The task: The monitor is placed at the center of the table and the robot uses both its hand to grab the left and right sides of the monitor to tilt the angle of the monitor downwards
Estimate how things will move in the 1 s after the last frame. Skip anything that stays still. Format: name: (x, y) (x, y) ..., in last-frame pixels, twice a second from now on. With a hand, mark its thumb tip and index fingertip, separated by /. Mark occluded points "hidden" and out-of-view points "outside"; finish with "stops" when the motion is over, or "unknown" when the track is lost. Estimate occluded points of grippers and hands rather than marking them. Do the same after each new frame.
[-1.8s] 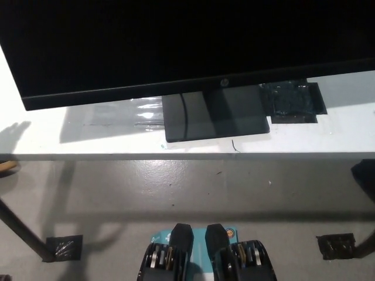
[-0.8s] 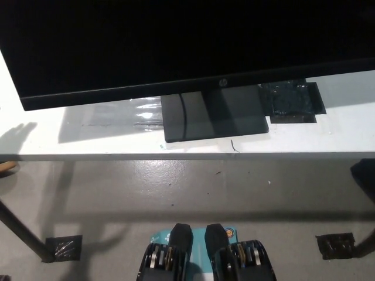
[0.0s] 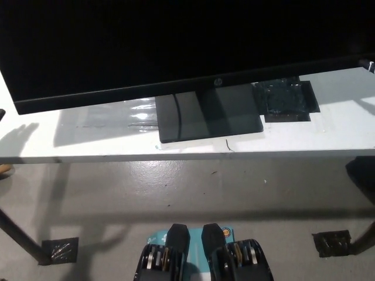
left robot hand: (3, 111)/(0, 85) (5, 95)/(0, 68) (21, 76)/(4, 55)

